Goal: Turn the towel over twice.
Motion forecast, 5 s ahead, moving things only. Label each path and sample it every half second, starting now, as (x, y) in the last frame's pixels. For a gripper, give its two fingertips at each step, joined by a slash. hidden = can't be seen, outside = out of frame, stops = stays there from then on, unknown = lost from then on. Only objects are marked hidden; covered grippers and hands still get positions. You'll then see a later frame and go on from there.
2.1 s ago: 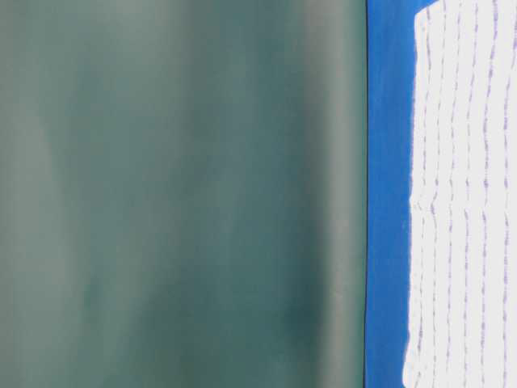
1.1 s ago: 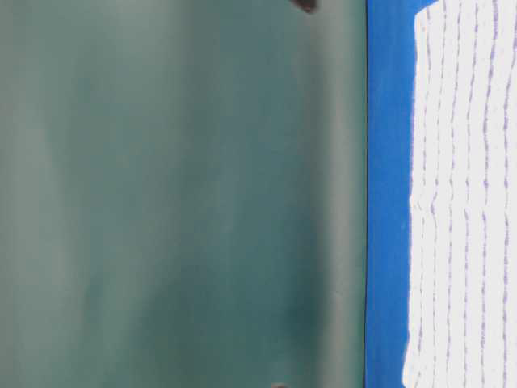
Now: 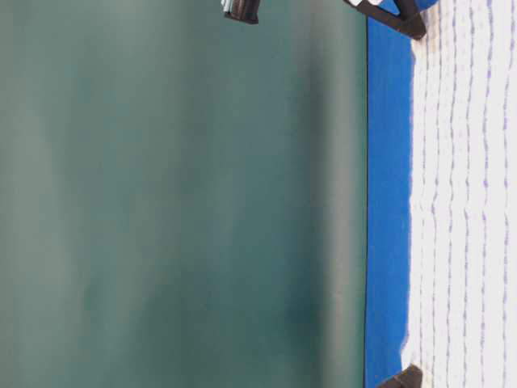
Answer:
white towel with blue stripes: (473, 198) (463, 201) (412, 200) (338, 198) (264, 195) (280, 192) (338, 192) (399, 195) (448, 193) (467, 195) (471, 196)
left gripper: (418, 369)/(422, 373) (378, 354)/(382, 358) (305, 344)/(311, 348) (227, 343)/(233, 347) (148, 343)/(155, 345) (165, 360)/(173, 362) outside outside outside outside outside
right gripper: (419, 38)/(425, 32) (393, 41)/(398, 35) (325, 42)/(330, 37) (243, 42)/(248, 37) (160, 41)/(165, 36) (169, 24)/(175, 19) outside outside outside outside outside

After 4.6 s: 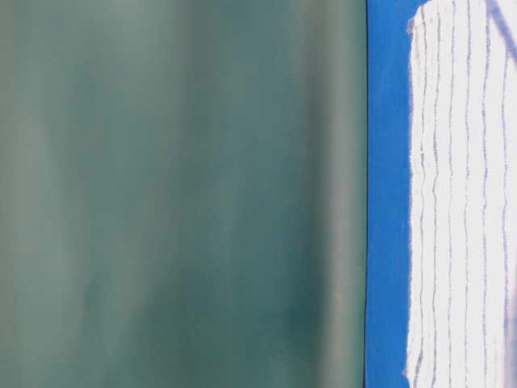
white towel with blue stripes: (470, 196) (471, 196) (472, 196) (472, 196) (472, 196) (472, 196) (472, 196) (471, 196) (451, 199) (368, 202) (285, 201)
left gripper: outside outside outside outside outside (369, 373)/(376, 380) (397, 368)/(403, 375) (414, 362)/(419, 369) (363, 354)/(369, 360) (241, 343)/(248, 347) (165, 349)/(172, 351)
right gripper: outside outside outside outside outside (368, 28)/(375, 21) (395, 30)/(401, 24) (413, 33)/(419, 27) (375, 41)/(380, 35) (264, 46)/(270, 39) (177, 39)/(183, 34)

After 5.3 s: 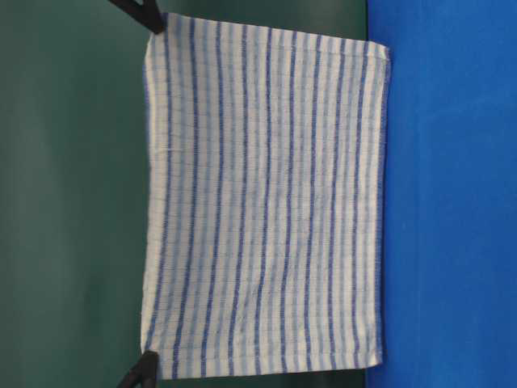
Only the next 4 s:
white towel with blue stripes: (264, 199) (325, 194) (400, 192) (459, 198) (471, 200) stops
left gripper: (149, 352)/(157, 355) (222, 369)/(229, 373) outside outside outside outside outside outside outside
right gripper: (158, 32)/(163, 27) (213, 15)/(220, 11) outside outside outside outside outside outside outside

